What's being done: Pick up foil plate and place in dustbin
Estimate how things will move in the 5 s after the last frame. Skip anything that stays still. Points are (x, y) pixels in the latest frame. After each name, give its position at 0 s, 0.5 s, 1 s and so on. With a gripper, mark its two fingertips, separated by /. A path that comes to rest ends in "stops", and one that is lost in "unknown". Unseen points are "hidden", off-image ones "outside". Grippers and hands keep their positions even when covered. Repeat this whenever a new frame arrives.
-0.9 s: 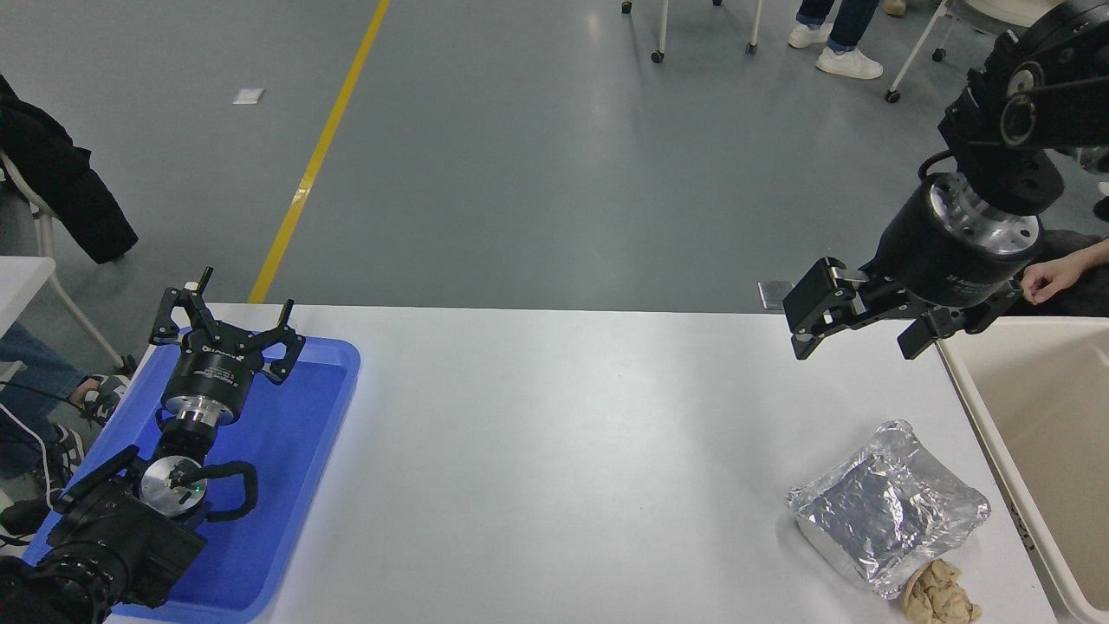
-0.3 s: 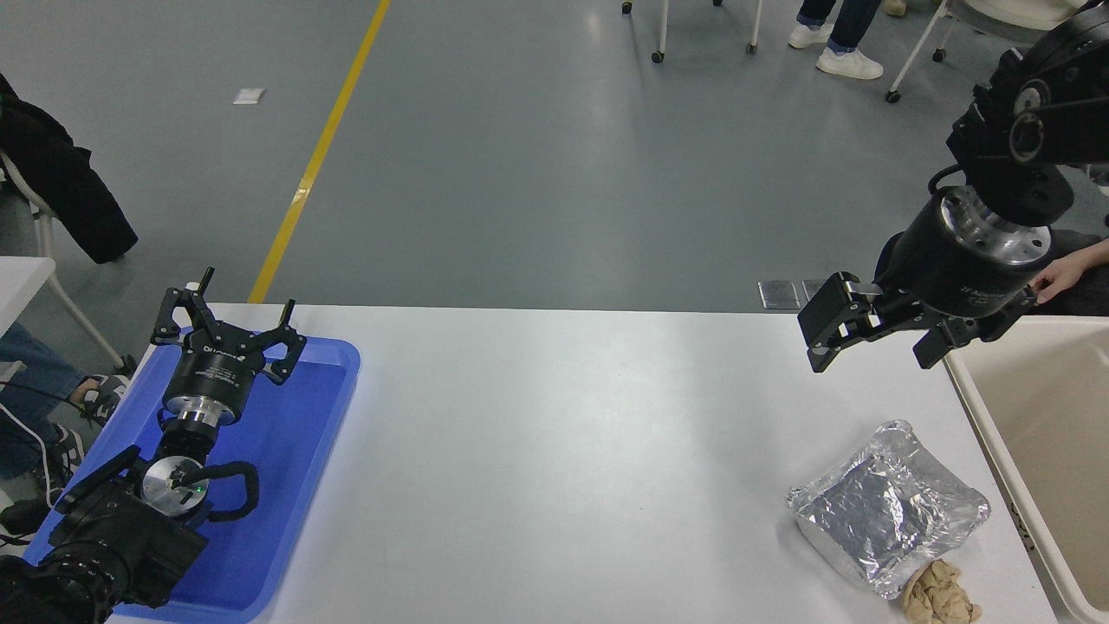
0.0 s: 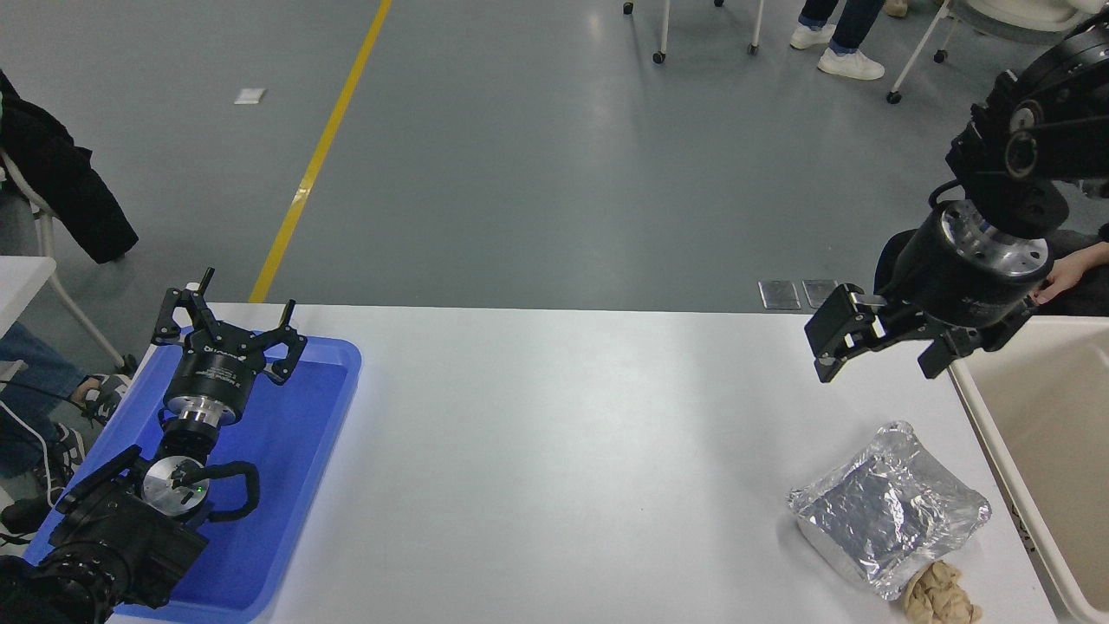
crumpled foil plate: (889, 508) (889, 508) (889, 508) (889, 508) (889, 508) (883, 507) (880, 501) (911, 432) (958, 358) (1017, 301) (1065, 286)
crumpled brown paper ball: (939, 596) (939, 596) (939, 596) (939, 596) (939, 596) (953, 596) (1002, 595) (977, 604) (960, 607) stops
robot's right gripper: (834, 374)/(930, 370) (921, 392)/(1014, 391) (951, 447)/(1039, 456) (948, 506)/(1031, 521) (911, 541)/(978, 556) (927, 547)/(927, 547) (912, 511)/(912, 511) (933, 445)/(933, 445) (1022, 334)/(1022, 334) (1098, 276)/(1098, 276) outside

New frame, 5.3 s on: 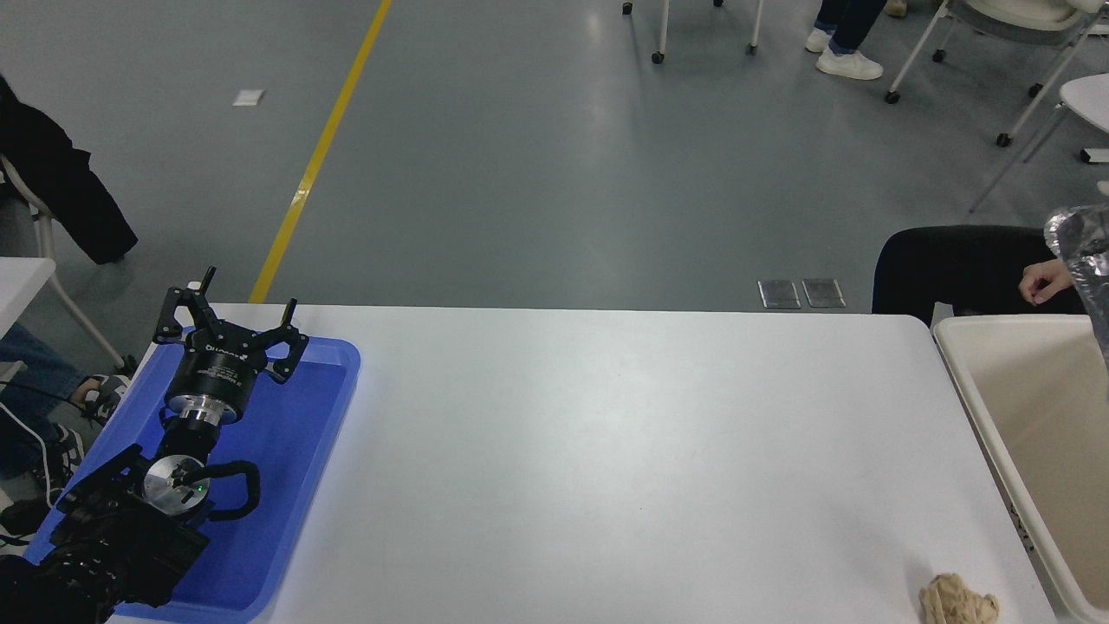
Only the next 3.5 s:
crumpled foil plate: (1102, 283) (1106, 363) (1089, 466) (1085, 501) hidden hidden hidden hidden
robot's right gripper: outside outside outside outside (1040, 373)/outside (860, 383)/(935, 380) (746, 388)/(825, 379) (769, 351)/(858, 351)

